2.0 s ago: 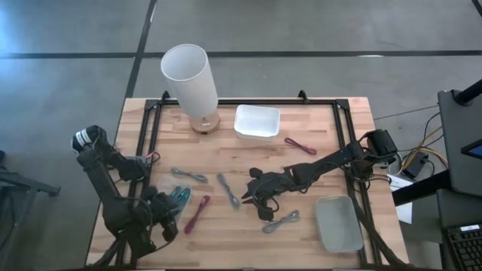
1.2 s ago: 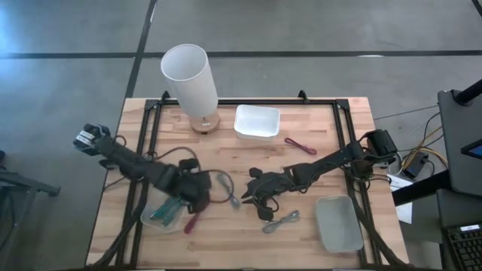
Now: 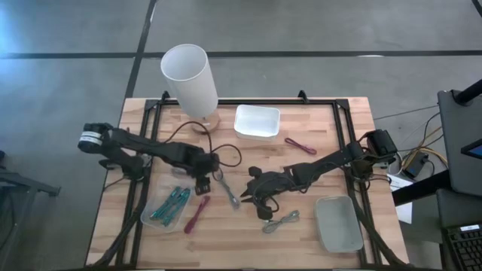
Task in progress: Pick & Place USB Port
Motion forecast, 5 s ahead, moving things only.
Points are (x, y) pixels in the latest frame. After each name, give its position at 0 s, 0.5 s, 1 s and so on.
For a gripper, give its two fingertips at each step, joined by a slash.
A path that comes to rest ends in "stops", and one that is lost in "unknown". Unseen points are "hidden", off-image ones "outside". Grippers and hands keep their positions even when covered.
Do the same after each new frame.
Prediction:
gray USB cable: (189, 175) (189, 175) (193, 179) (208, 177) (220, 173) (228, 172) (230, 172) (230, 172) (235, 172) (256, 138) (259, 122)
robot's left gripper: (207, 173)/(209, 181) (203, 174)/(204, 183) (206, 177)/(206, 178) (223, 173)/(223, 173) (236, 164)/(236, 164) (244, 169)/(244, 169) (244, 169)/(244, 170) (244, 169)/(243, 172) (238, 167)/(238, 173) (232, 171)/(232, 176) (229, 173)/(229, 178)
robot's right gripper: (241, 201)/(241, 197) (241, 201)/(241, 198) (241, 201)/(241, 197) (242, 195)/(242, 191) (253, 178)/(253, 172) (242, 176)/(242, 171) (237, 175)/(237, 171) (237, 175)/(237, 173) (240, 175)/(241, 174) (250, 126)/(251, 125) (253, 118)/(254, 117)

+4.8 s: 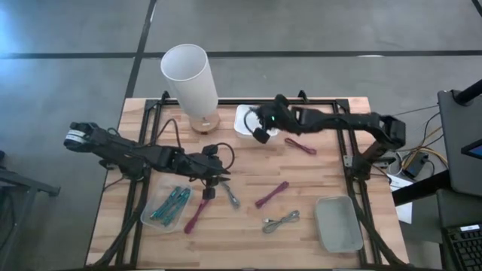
gray USB cable: (261, 120) (258, 125) (258, 128) (257, 130) (257, 131) (257, 131) hidden (257, 131) stops
robot's left gripper: (230, 173)/(230, 178) (230, 173)/(230, 178) (230, 173)/(230, 178) (230, 173)/(230, 178) (230, 173)/(230, 178) (230, 173)/(230, 178) (227, 175)/(228, 180) (218, 179)/(218, 183) (223, 188)/(222, 193) (227, 183)/(225, 193) (227, 185)/(226, 192)
robot's right gripper: (258, 117)/(258, 116) (250, 118)/(250, 117) (253, 124)/(253, 123) (252, 127)/(253, 126) (252, 128)/(253, 125) (249, 128)/(252, 123) (249, 138)/(252, 132) (243, 168)/(246, 163) (242, 195)/(244, 190) (245, 203)/(247, 197) (245, 203)/(247, 197)

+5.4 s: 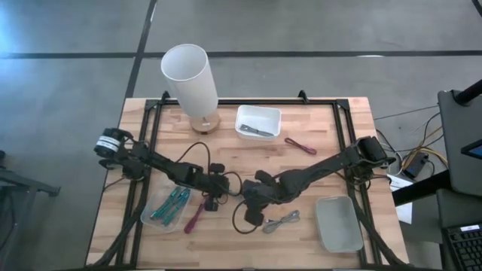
gray USB cable: (229, 193) (234, 189) (238, 184) (239, 181) (240, 180) (242, 181) (242, 181) (243, 181) (251, 173) (261, 148) (263, 127)
robot's left gripper: (226, 192)/(226, 193) (231, 188)/(231, 188) (230, 183)/(230, 183) (235, 181)/(235, 181) (234, 181)/(234, 182) (239, 180)/(239, 181) (239, 182)/(239, 183) (239, 181)/(239, 184) (239, 178)/(239, 183) stops
robot's right gripper: (245, 203)/(247, 197) (255, 189)/(256, 182) (249, 192)/(250, 185) (248, 188)/(249, 178) (247, 189)/(248, 179) (245, 187)/(246, 177) (246, 184)/(247, 178) (247, 182)/(247, 180) (256, 180)/(256, 179) (260, 146)/(261, 145) (265, 122)/(266, 121)

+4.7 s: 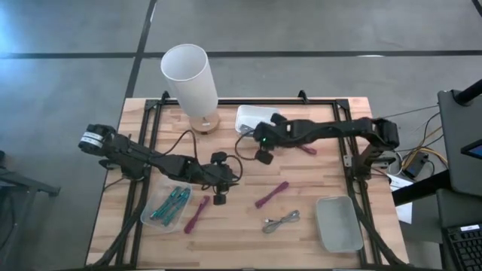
gray USB cable: (264, 134) (263, 122) (259, 125) (256, 127) stops
gray USB cable: (281, 221) (281, 221) (281, 221) (281, 221) (281, 221) (281, 221) (280, 221) (280, 221) (280, 220) (273, 189) (261, 145)
robot's left gripper: (238, 178)/(238, 183) (238, 178)/(238, 183) (238, 178)/(238, 183) (238, 178)/(238, 183) (237, 178)/(238, 183) (235, 187)/(236, 192) stops
robot's right gripper: (262, 138)/(262, 137) (264, 125)/(265, 124) (257, 126)/(258, 125) (258, 131)/(260, 129) (255, 130)/(258, 125) (261, 172)/(262, 166) (278, 218)/(278, 210) (282, 225)/(282, 217) (283, 224)/(283, 220) (275, 204)/(275, 204) (258, 141)/(258, 141)

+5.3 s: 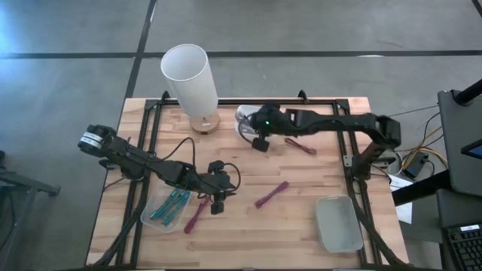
robot's right gripper: (253, 126)/(253, 125) (257, 126)/(258, 126) (259, 129)/(260, 128) (259, 131)/(259, 130) (258, 131)/(260, 127) (262, 142)/(264, 137) (266, 166)/(268, 160) (286, 159)/(288, 153) (297, 151)/(299, 147) (298, 146)/(300, 143) (297, 146)/(297, 146)

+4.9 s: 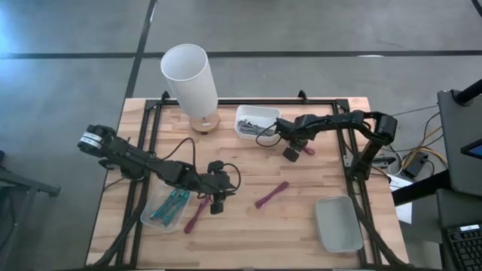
purple USB cable: (299, 145) (300, 157) (303, 177) (316, 206) (326, 220) (330, 225) (332, 226) (332, 227) (332, 227) hidden (332, 227)
robot's right gripper: (297, 147)/(298, 146) (299, 152)/(299, 152) (298, 172)/(298, 172) (315, 206)/(315, 206) (325, 222)/(326, 222) (330, 225)/(330, 225) (329, 223)/(329, 223) (329, 226)/(334, 223) (329, 227)/(334, 223) (306, 218)/(309, 213) (285, 198)/(287, 192)

